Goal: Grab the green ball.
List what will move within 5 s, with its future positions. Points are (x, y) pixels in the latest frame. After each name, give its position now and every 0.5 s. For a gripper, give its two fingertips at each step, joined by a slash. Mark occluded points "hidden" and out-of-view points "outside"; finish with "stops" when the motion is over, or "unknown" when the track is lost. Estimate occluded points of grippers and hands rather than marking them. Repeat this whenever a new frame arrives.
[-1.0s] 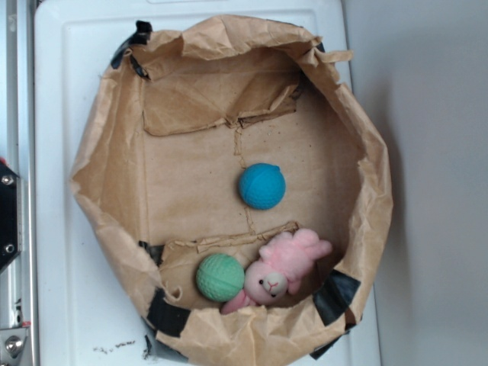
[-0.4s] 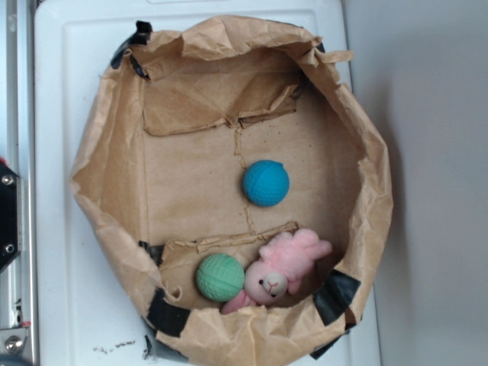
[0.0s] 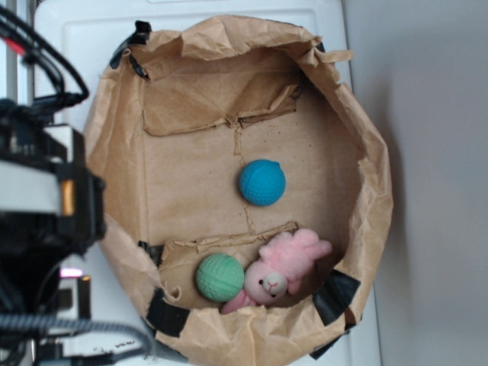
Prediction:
black robot gripper: (80, 172)/(80, 229) (156, 165)/(156, 226) (210, 172)/(210, 233) (213, 202)/(212, 261) (217, 233)/(213, 290) (227, 231)/(218, 287) (227, 240)/(223, 290) (230, 250)/(226, 293) (238, 206)/(235, 248) (225, 175)/(223, 223) (212, 145)/(212, 198)

